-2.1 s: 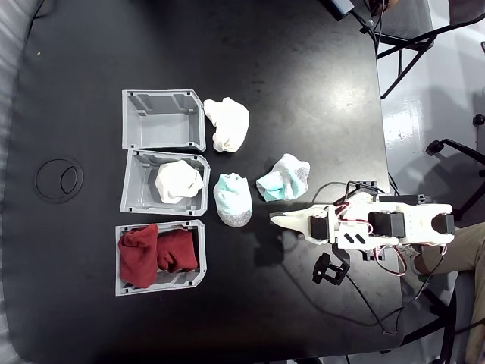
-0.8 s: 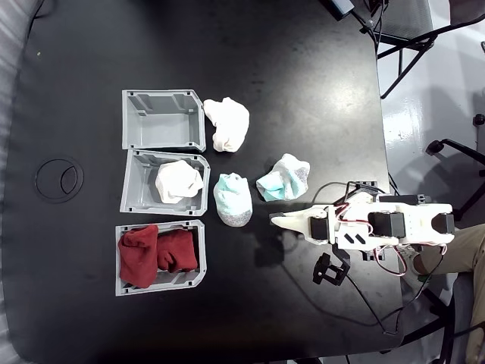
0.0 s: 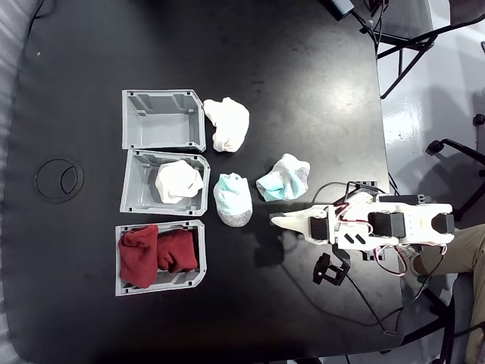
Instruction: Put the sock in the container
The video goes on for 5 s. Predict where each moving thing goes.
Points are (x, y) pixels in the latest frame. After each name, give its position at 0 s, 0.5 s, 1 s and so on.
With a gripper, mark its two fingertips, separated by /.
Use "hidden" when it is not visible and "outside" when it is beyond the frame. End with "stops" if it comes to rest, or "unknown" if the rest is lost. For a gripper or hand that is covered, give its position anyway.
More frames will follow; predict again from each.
white sock: (228, 124) (228, 124) (228, 124) (228, 124) (228, 124) (228, 124) (228, 124) (229, 124) (231, 125) (231, 128) (221, 143)
gripper: (272, 220)/(272, 220) (272, 220)/(272, 220) (287, 214)/(287, 214) (283, 158)/(283, 158) (247, 129)/(247, 129) (232, 134)/(232, 134) (240, 141)/(213, 135) (244, 146)/(212, 140) (235, 139)/(211, 133) (238, 137)/(236, 136) (231, 146)/(229, 146)

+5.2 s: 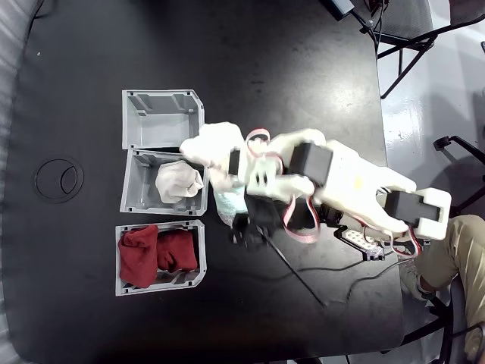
white sock: (216, 150) (169, 159) (160, 166) (161, 162) (164, 167) (168, 172) stops
gripper: (221, 163)/(219, 164) (177, 178)/(175, 179) (168, 181)/(167, 181) (169, 174)/(166, 175) (181, 177)/(153, 183) (185, 198)/(155, 210) (227, 209)/(220, 212) (247, 208)/(247, 208) (301, 212)/(301, 212) (274, 211)/(274, 211) (253, 209)/(253, 210)

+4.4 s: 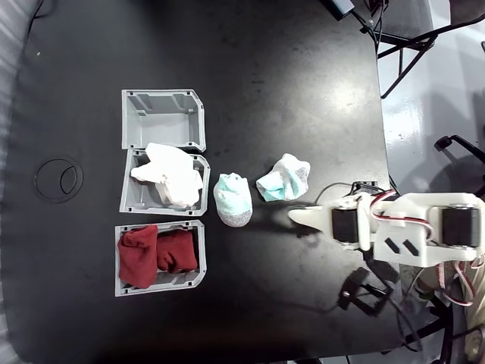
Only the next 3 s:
gripper: (284, 211)/(284, 211) (258, 210)/(258, 210) (252, 210)/(252, 210) (256, 211)/(256, 211) stops

